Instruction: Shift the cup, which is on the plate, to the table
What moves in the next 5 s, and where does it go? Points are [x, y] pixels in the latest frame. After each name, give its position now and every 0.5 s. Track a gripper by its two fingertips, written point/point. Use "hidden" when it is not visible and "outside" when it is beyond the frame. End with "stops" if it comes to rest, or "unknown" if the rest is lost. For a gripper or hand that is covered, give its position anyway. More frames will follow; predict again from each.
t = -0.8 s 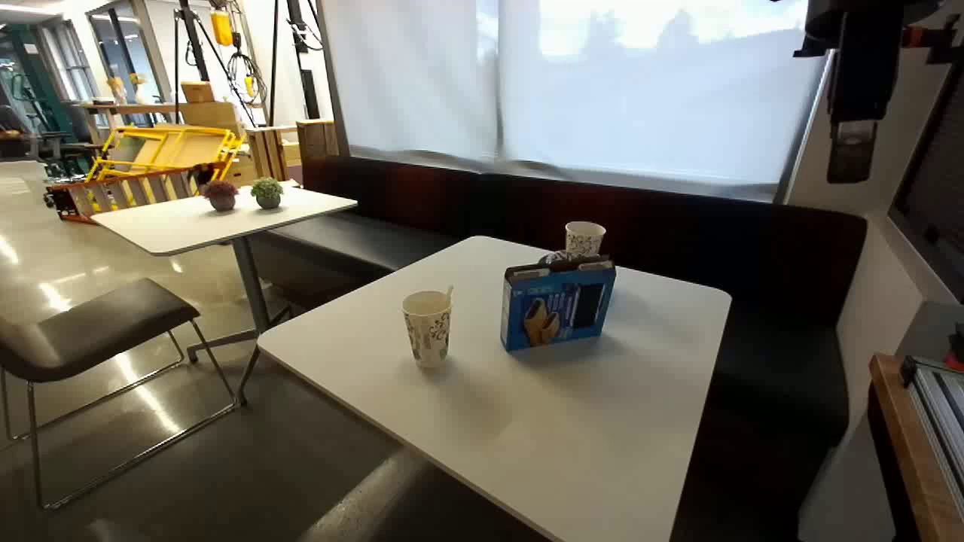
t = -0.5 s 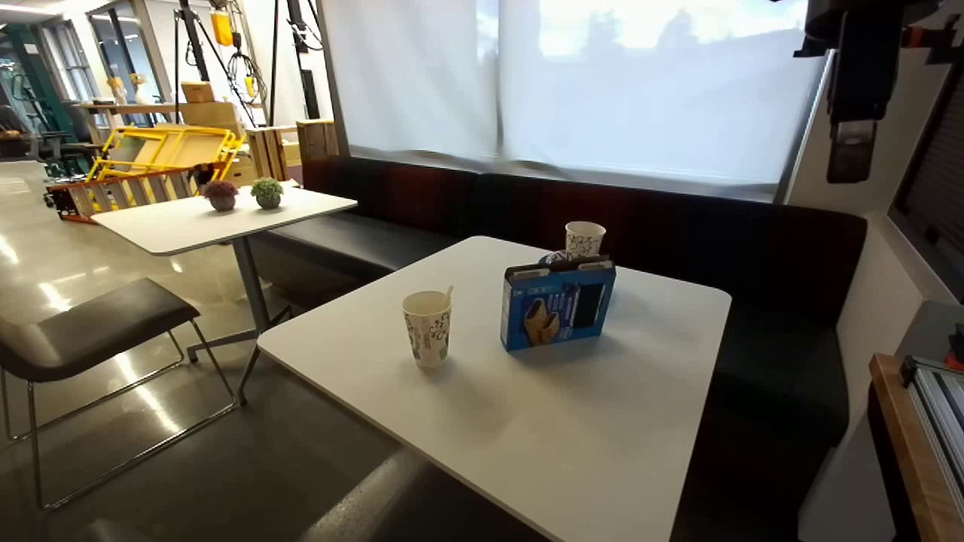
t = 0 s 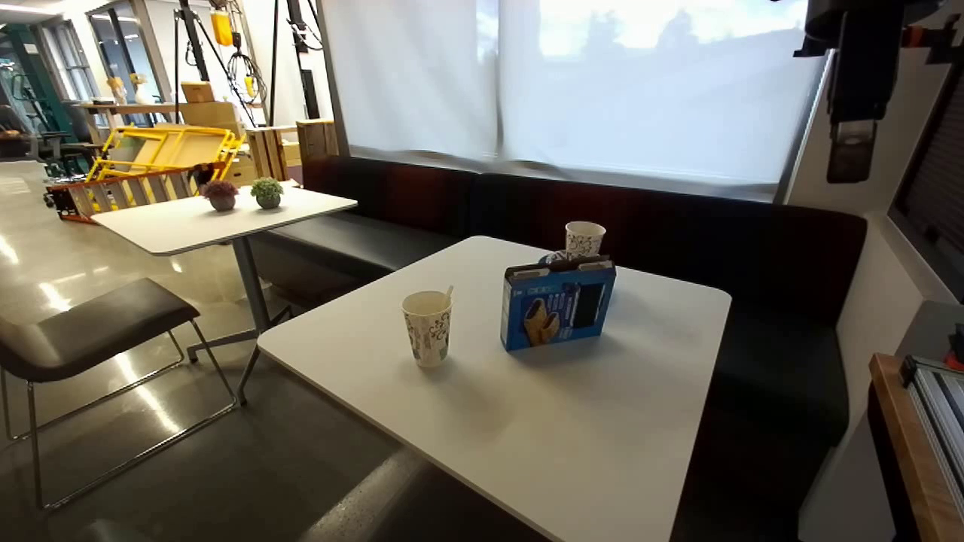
patterned paper cup: [583, 247] [583, 247] [583, 247] [583, 247] [583, 247] [583, 247] [583, 247] [582, 245] [581, 242] [580, 240] [567, 224]
gripper: [842, 184]/[845, 184] [817, 182]/[808, 180] [693, 183]/[649, 176] [659, 187]/[613, 178] [641, 188]/[598, 177] [641, 187]/[597, 177] [631, 205]/[590, 194] [626, 228]/[587, 216] [611, 240]/[588, 233] [598, 236]/[597, 236] [597, 215]/[596, 215]

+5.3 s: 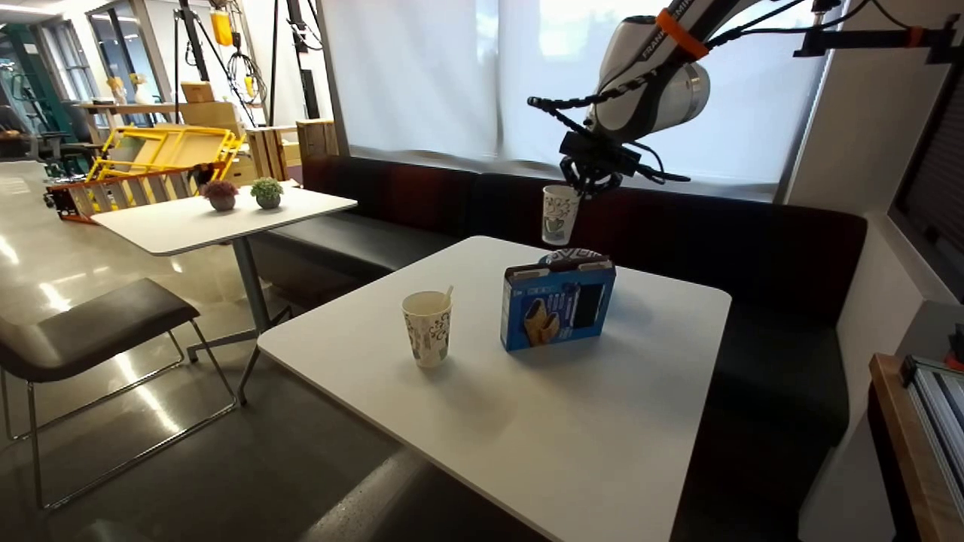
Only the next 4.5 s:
patterned paper cup: [559, 214] [518, 208] [501, 212] [497, 213] [504, 223] [503, 238] [502, 250] stops
gripper: [580, 206]/[579, 205] [537, 197]/[536, 197] [518, 203]/[517, 202] [516, 203]/[515, 203] [523, 211]/[521, 211] [520, 231]/[519, 230] [520, 240]/[517, 239] [540, 229]/[517, 224] [569, 188]/[532, 190] unknown

